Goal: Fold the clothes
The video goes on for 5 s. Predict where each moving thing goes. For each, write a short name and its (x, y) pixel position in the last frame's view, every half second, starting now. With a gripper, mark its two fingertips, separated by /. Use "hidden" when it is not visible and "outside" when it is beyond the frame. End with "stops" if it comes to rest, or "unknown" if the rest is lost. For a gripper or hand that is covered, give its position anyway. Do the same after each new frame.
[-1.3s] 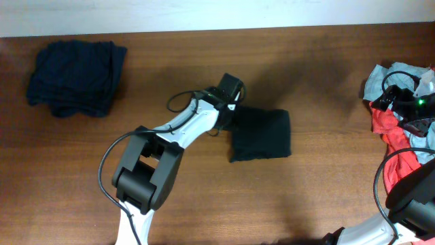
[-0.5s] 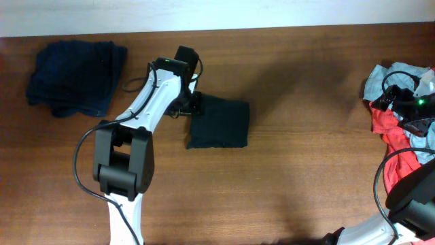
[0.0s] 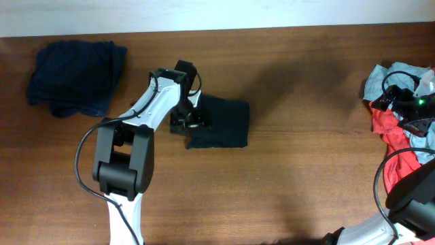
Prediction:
folded black garment: (218, 122) (217, 116) (216, 111) (215, 100) (213, 89) (209, 79) (199, 69) (188, 54) (177, 42) (140, 30) (120, 39)
robot's left gripper: (186, 135)/(211, 131) (197, 140)/(213, 136) (205, 139)/(205, 139) (199, 104)/(200, 104) (198, 89)/(199, 89) (199, 76)/(200, 76) (190, 69)/(191, 69) (185, 48)/(186, 48) (177, 40)/(178, 39) (125, 23)/(125, 23) outside

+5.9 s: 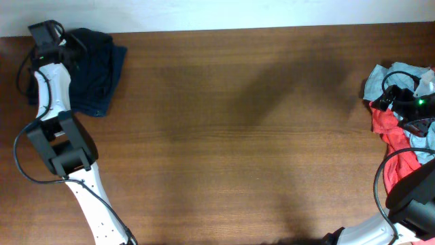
folded black garment: (85, 54) (81, 49) (73, 43) (67, 49) (71, 59) (74, 65) (74, 67) stops
robot's left gripper: (74, 48)/(74, 47) (73, 44)/(73, 43) (53, 21)/(54, 20) (54, 40)/(55, 39) (66, 54)/(67, 54) (75, 71)/(76, 70) (66, 92)/(90, 72) (57, 53)/(57, 53) (81, 66)/(81, 66) (83, 86)/(83, 86) (60, 53)/(60, 53)

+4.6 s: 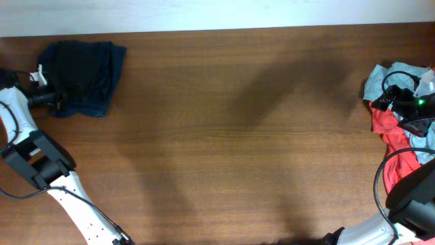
robot's left gripper: (81, 82)/(81, 82) (57, 53)/(57, 53) (56, 53)/(56, 53) (64, 63)/(64, 63) (55, 24)/(55, 24) (99, 43)/(99, 43) (108, 65)/(108, 65) outside outside outside outside

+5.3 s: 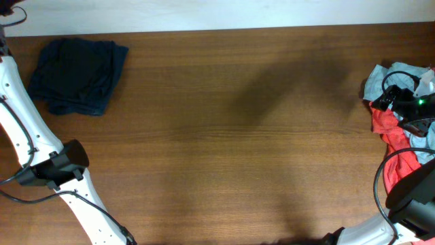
robot's right gripper: (372, 105)/(398, 123) (372, 105)/(398, 123) (346, 100)/(374, 113) (258, 108)/(287, 102) (259, 129)/(292, 101) (320, 175)/(366, 154) (301, 158)/(342, 142) (301, 146)/(340, 136) (296, 150)/(333, 140) (293, 154)/(328, 144) (293, 154)/(328, 144)

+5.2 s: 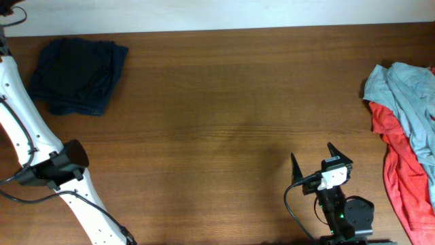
robot's left gripper: outside outside outside (60, 7)/(95, 3) (116, 30)/(152, 16) (134, 33)/(171, 23) (122, 59)/(158, 47) (119, 106)/(151, 95) (119, 146)/(149, 135) (113, 159)/(142, 147) (105, 169)/(135, 154)

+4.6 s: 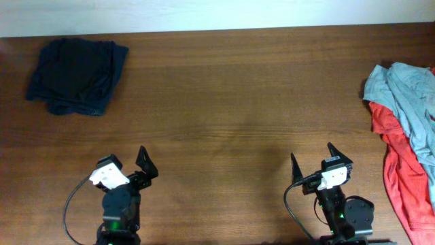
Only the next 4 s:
robot's left gripper: (111, 161)/(140, 148) (104, 169)/(134, 155) (98, 163)/(133, 153) (106, 157)/(143, 155) stops

